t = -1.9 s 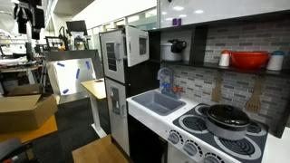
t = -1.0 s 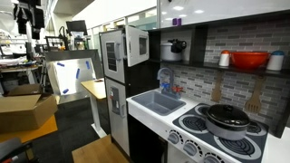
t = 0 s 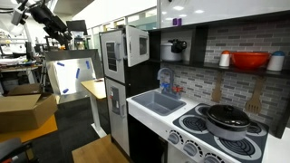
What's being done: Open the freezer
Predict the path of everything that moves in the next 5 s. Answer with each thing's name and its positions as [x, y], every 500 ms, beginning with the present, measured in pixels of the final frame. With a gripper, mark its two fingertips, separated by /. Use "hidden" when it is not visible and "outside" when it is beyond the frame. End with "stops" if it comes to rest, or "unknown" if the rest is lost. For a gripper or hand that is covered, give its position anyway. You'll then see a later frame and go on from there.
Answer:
black robot gripper: [70, 39]/[64, 44] [81, 40]/[74, 43] [91, 42]/[84, 43] [95, 42]/[87, 42] [95, 41]/[87, 42] [96, 45]/[87, 45] [96, 51]/[88, 51] [98, 51]/[90, 50] [104, 49]/[96, 48] [110, 49]/[103, 48] [113, 49]/[105, 48]

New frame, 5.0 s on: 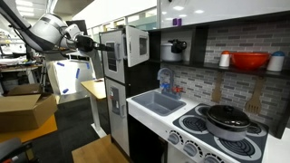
silver freezer door: [113, 55] [113, 55] [113, 55] [111, 55] [109, 56] [106, 56] [103, 56] [99, 56] [96, 56] [95, 56] [93, 56]
black robot gripper: [113, 49]/[105, 48] [112, 48]/[104, 47] [114, 48]/[107, 47] [111, 48]/[105, 46] [107, 47]/[102, 46] [102, 47]/[99, 46] [96, 46]/[93, 45] [90, 45]/[87, 45] [84, 45]/[82, 45] [83, 46]/[80, 45] [79, 51]/[77, 50]

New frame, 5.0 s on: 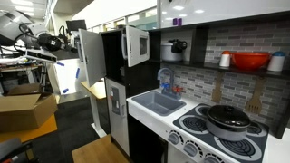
silver freezer door: [93, 56] [94, 56] [94, 56] [94, 56] [94, 56] [94, 56] [94, 56] [94, 56] [94, 56] [89, 56] [85, 56]
black robot gripper: [79, 51]/[77, 50] [77, 48]/[75, 48] [70, 34]/[67, 34] [78, 23]/[75, 23] [84, 10]/[82, 10] [97, 12]/[94, 13] [101, 24]/[98, 24] [101, 35]/[98, 33] [101, 37]/[96, 37] [91, 46]/[87, 50] [87, 47]/[83, 52]

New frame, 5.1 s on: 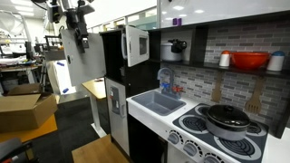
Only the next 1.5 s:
silver freezer door: [85, 56] [82, 56] [80, 56] [78, 56]
black robot gripper: [86, 48]/[82, 53] [89, 46]/[84, 50] [91, 44]/[86, 48] [93, 42]/[87, 46]

